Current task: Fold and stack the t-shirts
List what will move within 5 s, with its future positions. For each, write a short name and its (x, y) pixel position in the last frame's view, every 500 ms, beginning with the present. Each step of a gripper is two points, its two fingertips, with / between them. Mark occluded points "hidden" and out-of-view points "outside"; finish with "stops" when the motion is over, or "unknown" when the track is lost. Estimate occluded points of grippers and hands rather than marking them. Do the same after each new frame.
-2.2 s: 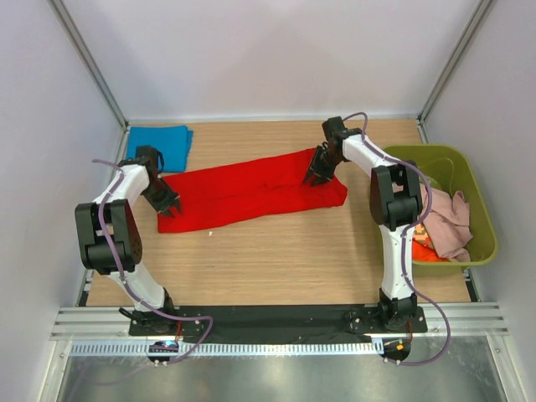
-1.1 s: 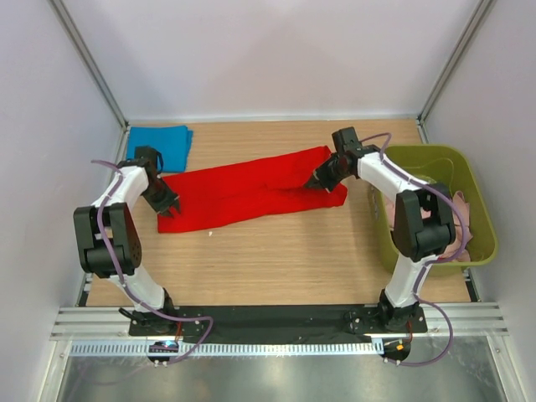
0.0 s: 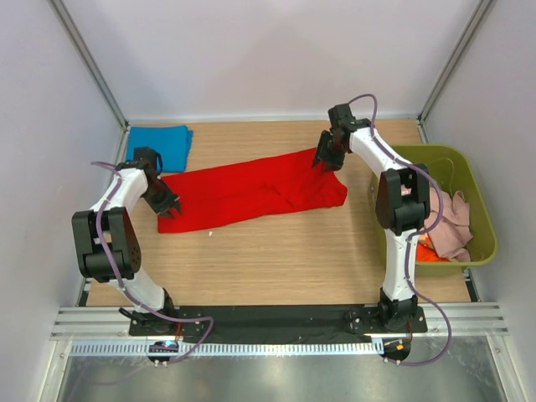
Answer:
robot's left gripper: (175, 217)/(179, 213) (176, 216)/(180, 213) (177, 217)/(181, 213) (177, 218)/(183, 213) (186, 215)/(198, 207) (249, 198)/(267, 193) (281, 202)/(297, 203) (286, 201)/(301, 203) (286, 200)/(302, 203) (289, 200)/(302, 203) (291, 202)/(303, 205)
robot's right gripper: (314, 167)/(324, 171) (319, 171)/(327, 174) (324, 177)/(329, 180) (323, 178)/(327, 180) (329, 176)/(329, 176) (327, 173)/(327, 173) (327, 176)/(330, 178) stops

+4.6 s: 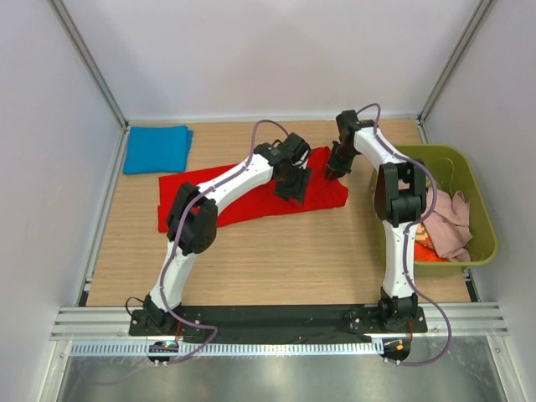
robot's left gripper: (290, 201)/(303, 204) (292, 204)/(303, 206) (297, 202)/(304, 205) (294, 204)/(300, 206) (296, 205)/(297, 205) (291, 188)/(291, 188) (271, 163)/(271, 163) (269, 170)/(270, 170) (270, 176)/(271, 176) (268, 188)/(275, 188) (277, 188)/(291, 186)
robot's right gripper: (327, 178)/(330, 180) (328, 180)/(328, 180) (327, 182)/(327, 182) (327, 182)/(327, 182) (327, 181)/(327, 181) (324, 167)/(324, 167) (311, 154)/(311, 154) (305, 155)/(305, 155) (318, 159)/(318, 159) (326, 175)/(326, 175) (325, 173)/(325, 173)

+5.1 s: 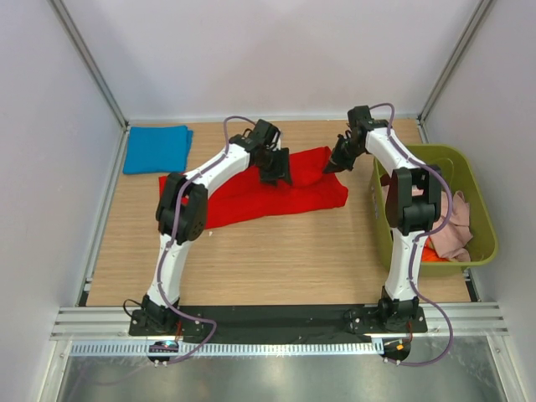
robot's left gripper: (279, 185)/(292, 183) (278, 188)/(289, 185) (278, 187)/(290, 183) (286, 182)/(289, 181) (281, 176)/(282, 175) (274, 192)/(278, 190) (262, 181)/(275, 176) (272, 184)/(285, 182) (273, 185)/(284, 183) (276, 184)/(282, 183) (278, 185)/(279, 185)
robot's right gripper: (324, 173)/(324, 173) (324, 172)/(324, 172) (325, 177)/(325, 177) (325, 176)/(325, 176) (324, 167)/(324, 167) (327, 185)/(327, 185) (322, 165)/(331, 169) (303, 166)/(307, 168) (303, 165)/(308, 166) (304, 165)/(309, 166) (308, 167)/(308, 167)

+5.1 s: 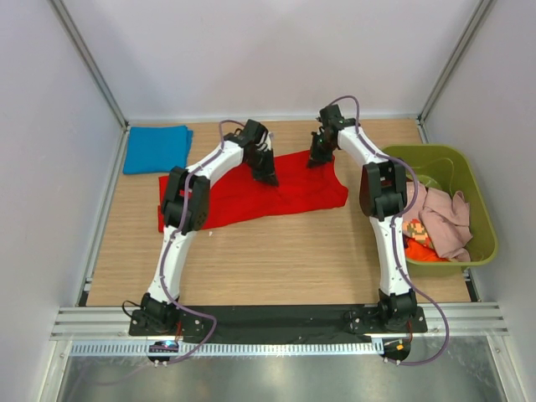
red t-shirt: (252, 190) (252, 190) (252, 190) (252, 190) (252, 190) (253, 188) (254, 185) (255, 183) (255, 183) (257, 186) (263, 203)
robot's left gripper: (277, 185)/(278, 185) (274, 187)/(275, 187) (272, 188)/(281, 185) (271, 188)/(279, 185) (268, 189)/(279, 186) (261, 175)/(274, 171) (219, 198)/(231, 193) (203, 213)/(218, 207) (199, 206)/(205, 205) (202, 221)/(209, 220) (261, 254)/(270, 254)
robot's right gripper: (309, 167)/(309, 167) (315, 163)/(317, 163) (308, 163)/(312, 164) (308, 167)/(310, 167) (311, 168)/(315, 169) (309, 158)/(315, 160) (276, 183)/(276, 183) (283, 168)/(284, 170) (315, 163)/(325, 167) (322, 180)/(333, 183) (314, 154)/(324, 156)

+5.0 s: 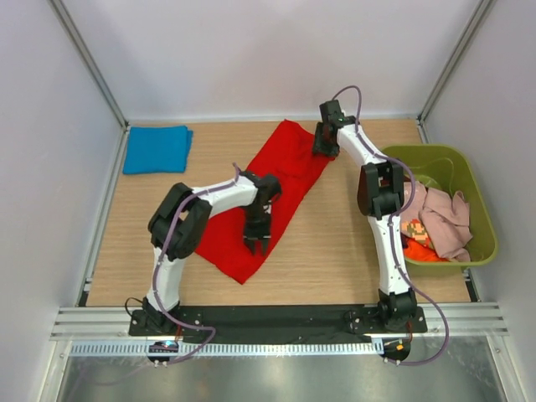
red t-shirt: (263, 203) (263, 203) (263, 203) (265, 200) (269, 195) (273, 196) (273, 196) (273, 196) (273, 197) (274, 202) (275, 194)
robot's left gripper: (256, 254)/(264, 254) (252, 207)/(268, 205) (195, 224)/(214, 220) (203, 243)/(209, 242) (232, 254)/(240, 251) (226, 243)/(243, 237) (218, 255)/(233, 249) (222, 260)/(232, 256) (227, 260)/(230, 258) (229, 270)/(230, 270) (246, 223)/(246, 223)
robot's right gripper: (315, 154)/(325, 157) (312, 163)/(326, 166) (300, 174)/(317, 179) (304, 170)/(320, 174) (300, 155)/(317, 157) (318, 171)/(339, 176) (299, 261)/(316, 268) (285, 261)/(297, 269) (289, 269)/(293, 271) (300, 279)/(300, 279) (308, 235)/(308, 235)

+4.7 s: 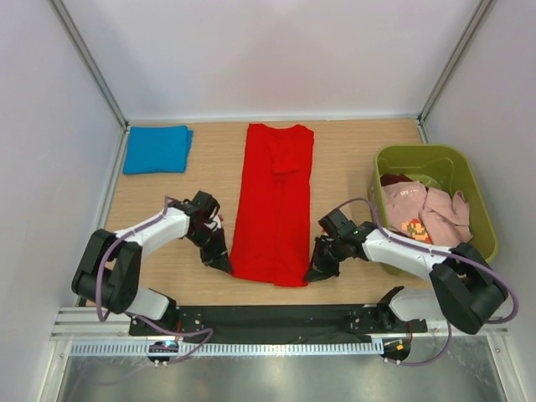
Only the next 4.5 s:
red t-shirt: (275, 206) (276, 186) (277, 177) (277, 175) (278, 172) (278, 168) stops
robot's left gripper: (232, 270)/(232, 270) (251, 199)/(251, 199) (250, 187)/(250, 186) (252, 182)/(252, 182) (250, 178)/(250, 178) (248, 173)/(248, 173) (247, 166)/(248, 165) (234, 172)/(247, 163) (211, 195)/(227, 188) (203, 220)/(219, 212)
robot's right gripper: (305, 279)/(305, 279) (305, 206)/(305, 206) (308, 189)/(308, 189) (307, 186)/(307, 186) (309, 180)/(309, 180) (309, 174)/(309, 174) (307, 171)/(307, 171) (310, 156)/(319, 161) (280, 172)/(290, 173) (283, 174)/(291, 175)

